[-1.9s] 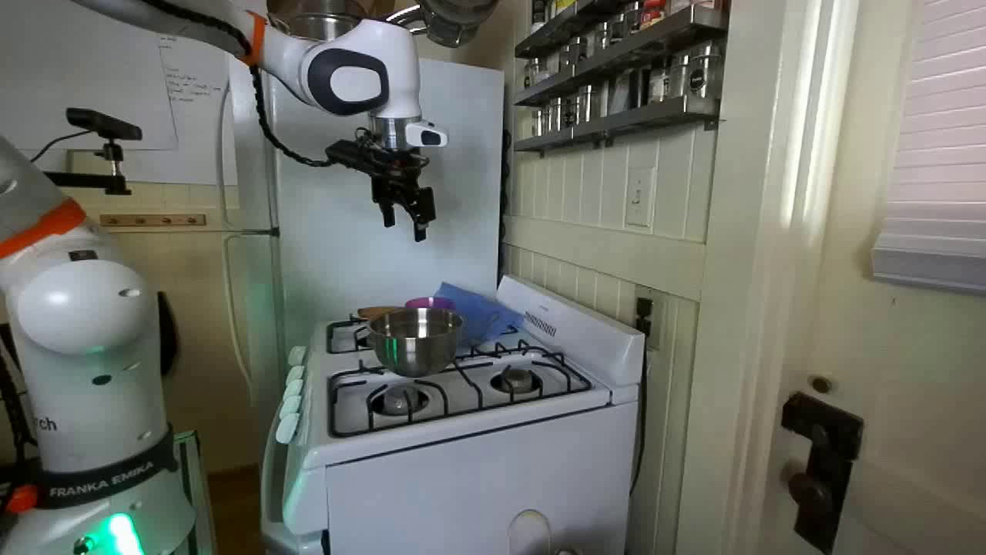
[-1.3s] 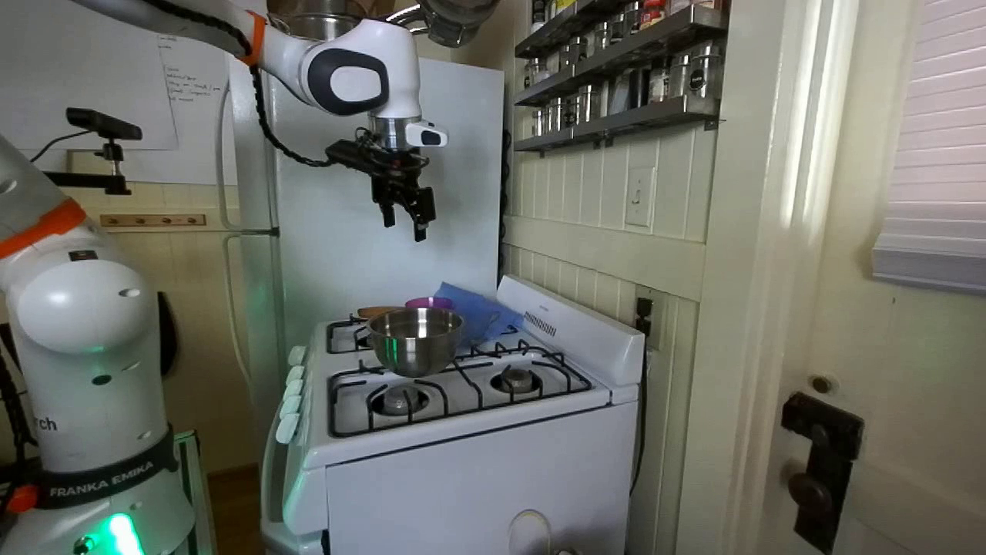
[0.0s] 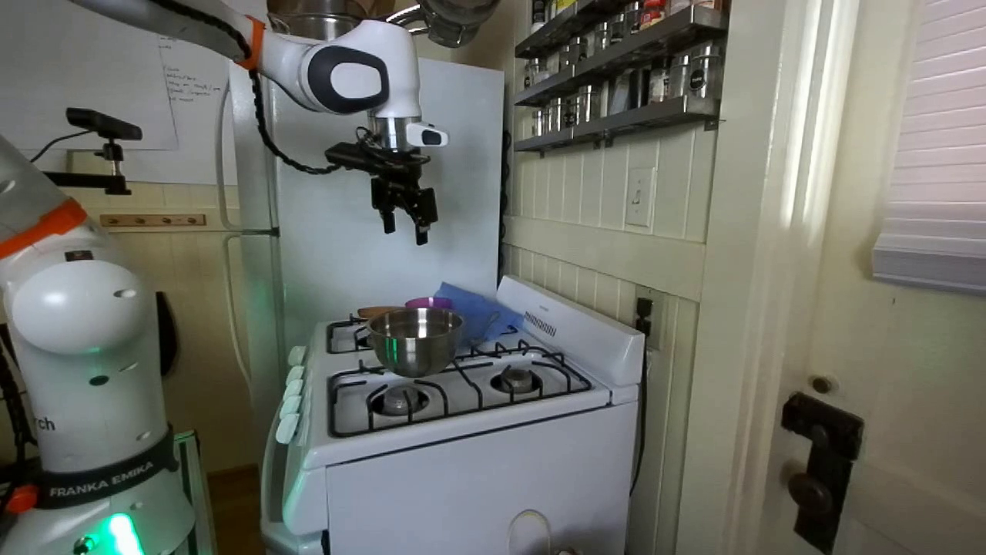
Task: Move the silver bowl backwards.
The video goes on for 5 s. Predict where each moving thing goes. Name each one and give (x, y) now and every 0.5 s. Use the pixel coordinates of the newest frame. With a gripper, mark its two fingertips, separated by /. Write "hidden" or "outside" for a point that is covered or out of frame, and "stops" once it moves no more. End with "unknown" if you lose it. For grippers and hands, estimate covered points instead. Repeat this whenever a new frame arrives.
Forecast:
gripper: (422, 244)/(392, 234) (414, 268)/(382, 256) (409, 271)/(379, 257) (411, 273)/(381, 258) (412, 294)/(385, 274) (411, 303)/(387, 281) (412, 305)/(387, 283) (412, 314)/(389, 289) (428, 333)/(407, 306) (434, 348)/(415, 320) (435, 356)/(426, 342)

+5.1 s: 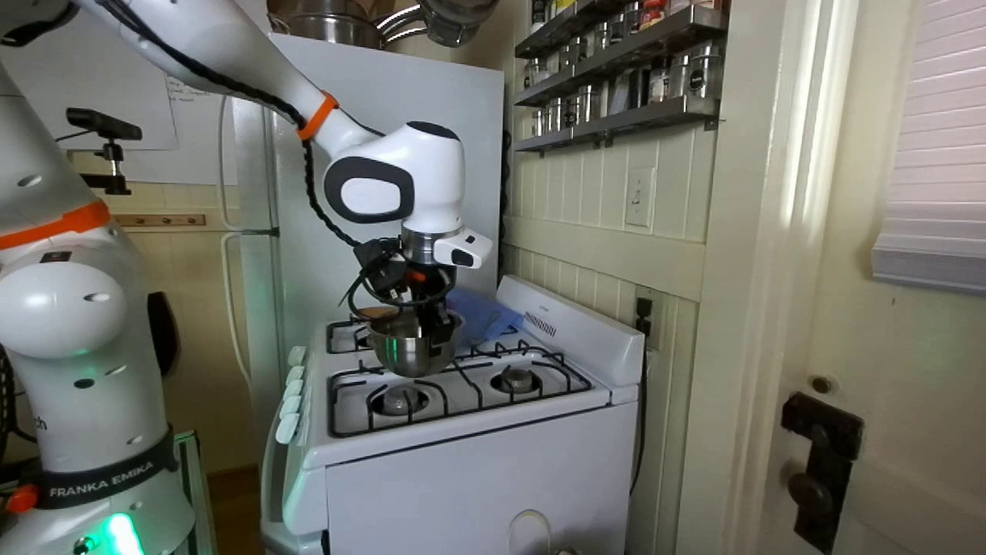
silver bowl: (414, 341) (414, 340) (417, 334) (425, 322) (411, 316) (452, 307) (473, 308) (491, 309) (503, 313) (507, 316) (510, 322)
gripper: (434, 355)/(426, 344) (433, 351)/(431, 348) (435, 344)/(433, 341) (443, 328)/(441, 325) (432, 323)/(430, 321) (467, 319)/(465, 316) (497, 313)/(495, 310) (498, 321)/(497, 318) (514, 322)/(513, 319) (515, 325)/(514, 322) (514, 332)/(513, 330)

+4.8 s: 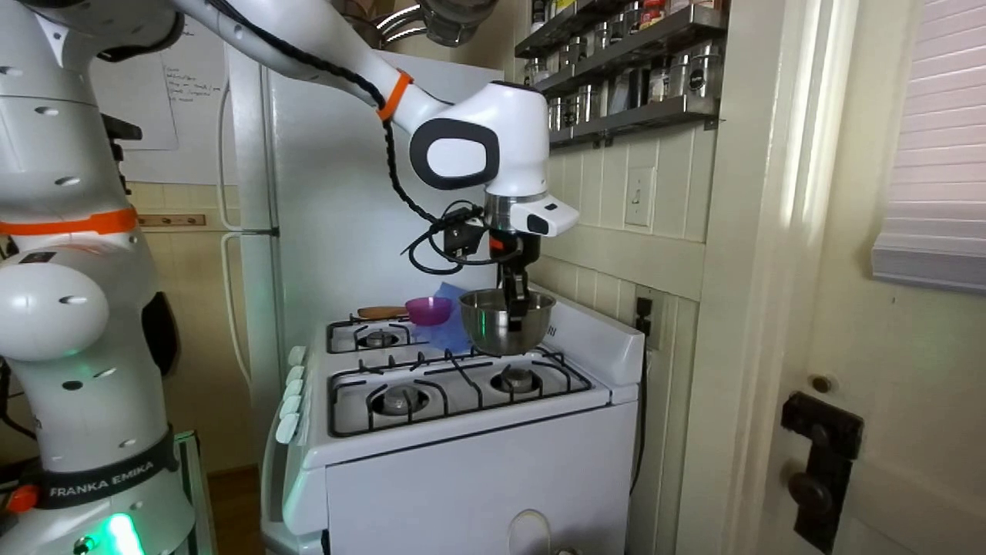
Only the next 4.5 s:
silver bowl: (507, 321) (514, 325) (516, 328) (518, 330) stops
gripper: (513, 331)/(513, 328) (522, 334)/(521, 331) (525, 335)/(524, 332) (528, 339)/(527, 336) (529, 340)/(528, 338) (529, 339)/(528, 337) (529, 341)/(528, 339) (534, 344)/(526, 329) (541, 330)/(527, 307) (539, 298)/(522, 278)

